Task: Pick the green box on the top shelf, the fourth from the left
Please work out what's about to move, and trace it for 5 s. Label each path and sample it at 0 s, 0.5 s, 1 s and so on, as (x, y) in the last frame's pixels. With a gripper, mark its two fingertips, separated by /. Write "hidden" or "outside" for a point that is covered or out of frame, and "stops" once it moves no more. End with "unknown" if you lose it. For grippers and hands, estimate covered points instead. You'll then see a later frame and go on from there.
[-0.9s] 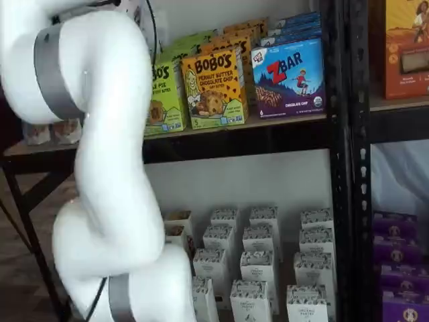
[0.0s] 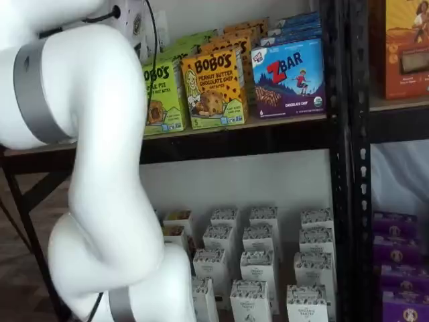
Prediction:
white gripper with black fingers: (121, 90)/(131, 80) (129, 87)/(138, 78) (136, 84)/(145, 76) (144, 82)/(151, 75) (150, 85)/(157, 77) (157, 87)/(163, 80) (156, 88)/(162, 80) (156, 91)/(162, 84) stops

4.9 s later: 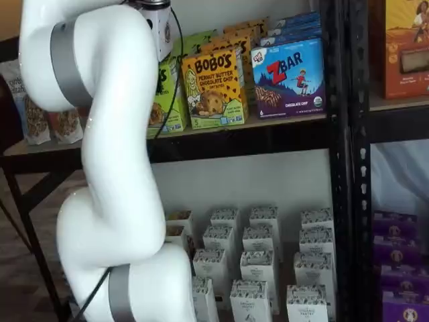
green Bobo's apple pie box: (158, 98) (158, 98) (158, 98) (158, 98) (158, 97) (155, 94) (151, 90) (150, 90) (152, 94) (152, 101) (149, 109)
white gripper with black fingers: (156, 93)/(162, 86) (157, 93)/(162, 86) (158, 92)/(162, 87) (159, 91)/(162, 87) (160, 90)/(162, 86) (156, 86)/(159, 82) (150, 81)/(153, 77) (149, 81)/(152, 77) (151, 86)/(154, 82) (151, 94)/(154, 89) (148, 102)/(152, 97)

